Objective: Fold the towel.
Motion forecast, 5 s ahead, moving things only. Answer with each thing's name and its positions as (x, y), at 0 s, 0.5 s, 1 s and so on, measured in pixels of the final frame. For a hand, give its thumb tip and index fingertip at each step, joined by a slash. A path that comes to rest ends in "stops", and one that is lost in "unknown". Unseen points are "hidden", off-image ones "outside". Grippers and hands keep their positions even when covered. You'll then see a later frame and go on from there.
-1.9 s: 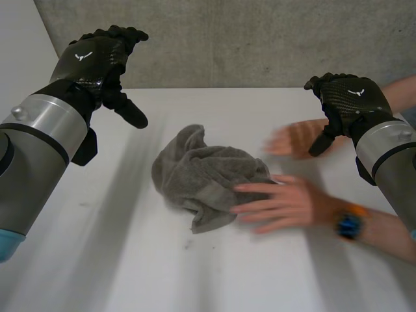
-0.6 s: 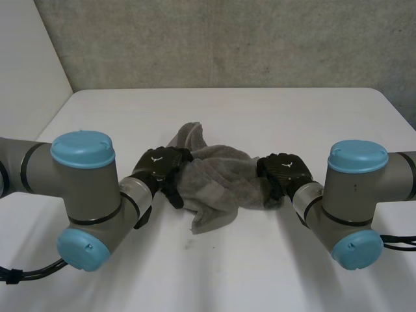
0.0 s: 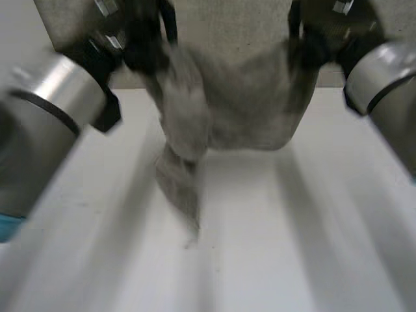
gray towel: (222, 114) (226, 192) (252, 220) (257, 222) (257, 222) (258, 222) (259, 222) (259, 223) (260, 224) (260, 224) (244, 215)
left robot hand: (159, 66)/(173, 42) (204, 128)/(215, 108) (270, 205)/(280, 144) (193, 199)/(198, 142) (187, 211)/(195, 157) (186, 216)/(194, 164) (186, 217)/(195, 164) (188, 213)/(197, 167) (192, 206)/(201, 172) (207, 204)/(215, 183) (198, 168)/(206, 155)
right robot hand: (302, 62)/(294, 38) (276, 105)/(268, 90) (308, 121)/(301, 66) (276, 205)/(263, 146) (283, 257)/(265, 200) (305, 251)/(290, 209) (311, 246)/(295, 206) (311, 243)/(295, 207) (320, 224)/(309, 202) (325, 218)/(315, 199) (306, 233)/(291, 185)

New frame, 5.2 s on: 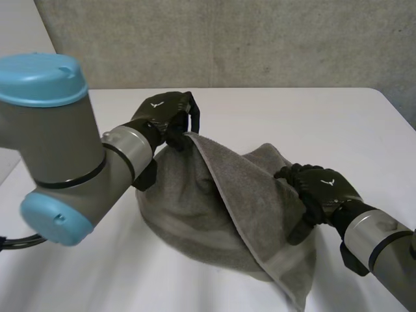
gray towel: (233, 209) (234, 214) (226, 204) (221, 183) (228, 140) (229, 117) (223, 163) (225, 164) (226, 159) (228, 162) (232, 173)
left robot hand: (185, 144)/(195, 133) (168, 166)/(177, 155) (158, 157)/(167, 147) (138, 136)/(147, 125) (119, 79)/(128, 66) (139, 91)/(147, 79) (173, 200)/(182, 187) (182, 179)/(191, 167) (171, 157)/(179, 145) (158, 172)/(166, 161) (175, 204)/(186, 172)
right robot hand: (292, 241)/(276, 175) (265, 302)/(241, 230) (285, 234)/(263, 191) (320, 135)/(304, 106) (330, 65)/(317, 46) (317, 68)/(306, 59) (303, 179)/(286, 151) (283, 211)/(260, 158) (274, 203)/(259, 161) (324, 180)/(317, 165) (338, 182)/(330, 167)

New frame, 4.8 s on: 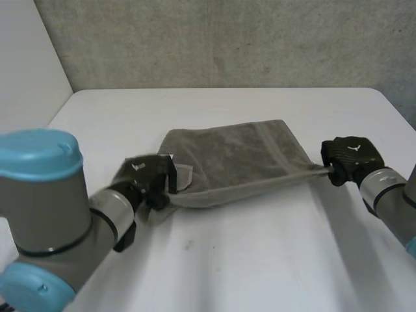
gray towel: (231, 166) (233, 183) (233, 183) (233, 183) (227, 181) (213, 181) (219, 195) (214, 182) (214, 171) (220, 164) (220, 158)
left robot hand: (164, 203)/(173, 192) (192, 205)/(206, 142) (192, 191)/(213, 156) (186, 183)/(209, 160) (167, 176)/(185, 155) (126, 159)/(137, 146) (134, 190)/(145, 177) (115, 163)/(125, 148) (102, 132)/(111, 116) (95, 96)/(103, 82) (96, 104)/(103, 92)
right robot hand: (333, 181)/(326, 166) (344, 185)/(335, 169) (342, 189)/(333, 173) (342, 192)/(333, 175) (345, 188)/(335, 172) (352, 175)/(342, 157) (341, 187)/(329, 170) (353, 168)/(340, 151) (362, 137)/(349, 121) (367, 88)/(355, 76) (360, 95)/(348, 83)

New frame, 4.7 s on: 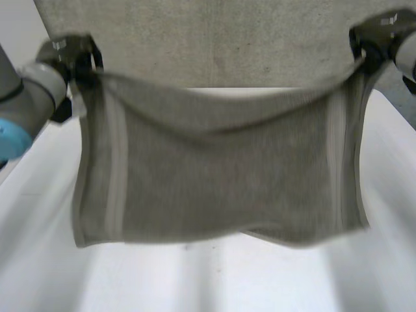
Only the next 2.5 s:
gray towel: (222, 161) (219, 155) (215, 149) (226, 174) (229, 178) (231, 174)
left robot hand: (93, 82)/(100, 69) (97, 119)/(104, 108) (102, 156)/(108, 147) (73, 174)/(81, 164) (108, 159)/(115, 147) (128, 155)/(131, 115)
right robot hand: (369, 68)/(357, 57) (354, 112)/(343, 100) (340, 156)/(328, 142) (403, 191)/(386, 174) (354, 161)/(343, 147) (341, 156)/(324, 123)

